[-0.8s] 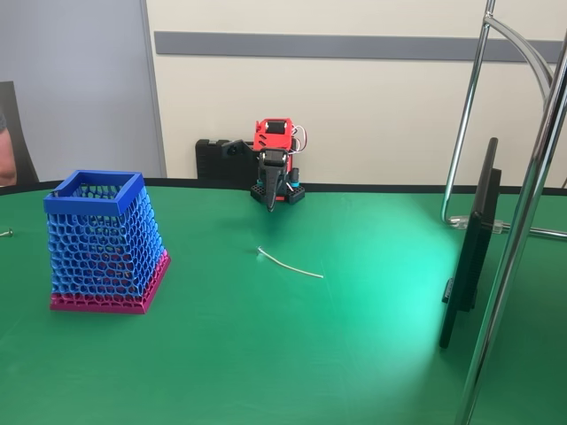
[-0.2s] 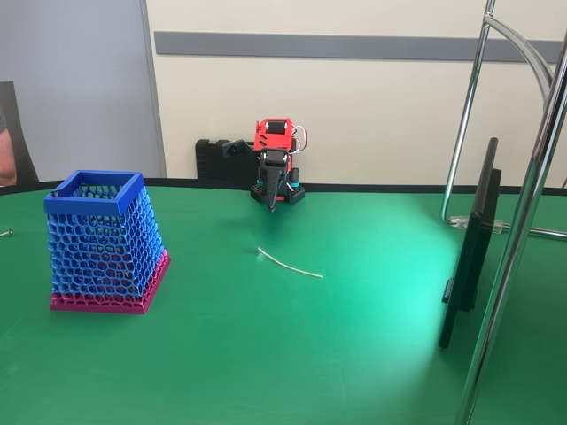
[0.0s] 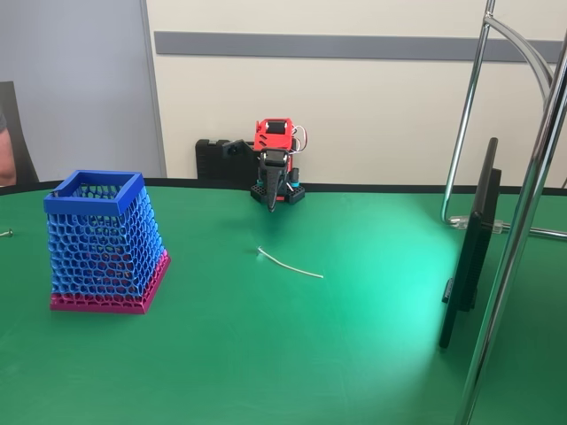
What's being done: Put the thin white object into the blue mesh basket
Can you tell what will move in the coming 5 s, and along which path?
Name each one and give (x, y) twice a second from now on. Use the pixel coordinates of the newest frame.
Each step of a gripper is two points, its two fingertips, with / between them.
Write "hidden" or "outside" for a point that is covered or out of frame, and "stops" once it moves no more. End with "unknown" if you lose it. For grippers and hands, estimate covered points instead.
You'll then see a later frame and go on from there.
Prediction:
thin white curved stick: (289, 266) (289, 266) (289, 266) (289, 266) (289, 266) (289, 266) (289, 266) (289, 266) (291, 261) (255, 222) (194, 162)
gripper: (271, 212)/(271, 212) (273, 216)/(273, 216) (283, 214)/(283, 214) (288, 218)/(288, 218) (275, 227)/(275, 227) (270, 243)/(264, 245) (270, 250)/(262, 254) (269, 253)/(262, 257) (266, 252)/(266, 252) (237, 224)/(237, 224) (153, 159)/(153, 158)

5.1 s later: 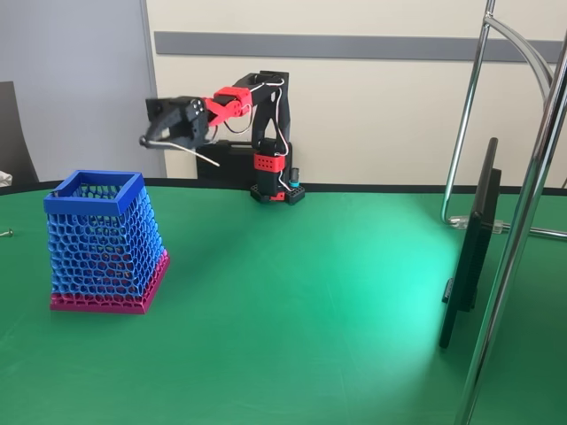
thin white curved stick: (182, 150) (128, 128) (87, 146) (85, 160) (91, 177) (104, 189) hidden hidden hidden hidden hidden
gripper: (141, 142)/(141, 141) (106, 90)/(107, 90) (75, 110)/(75, 110) (65, 126)/(65, 126) (70, 151)/(70, 151) (77, 156)/(84, 149) (89, 131)/(94, 124) (152, 149)/(152, 149) (219, 182)/(219, 182) (251, 204)/(251, 204) (257, 204)/(257, 204)

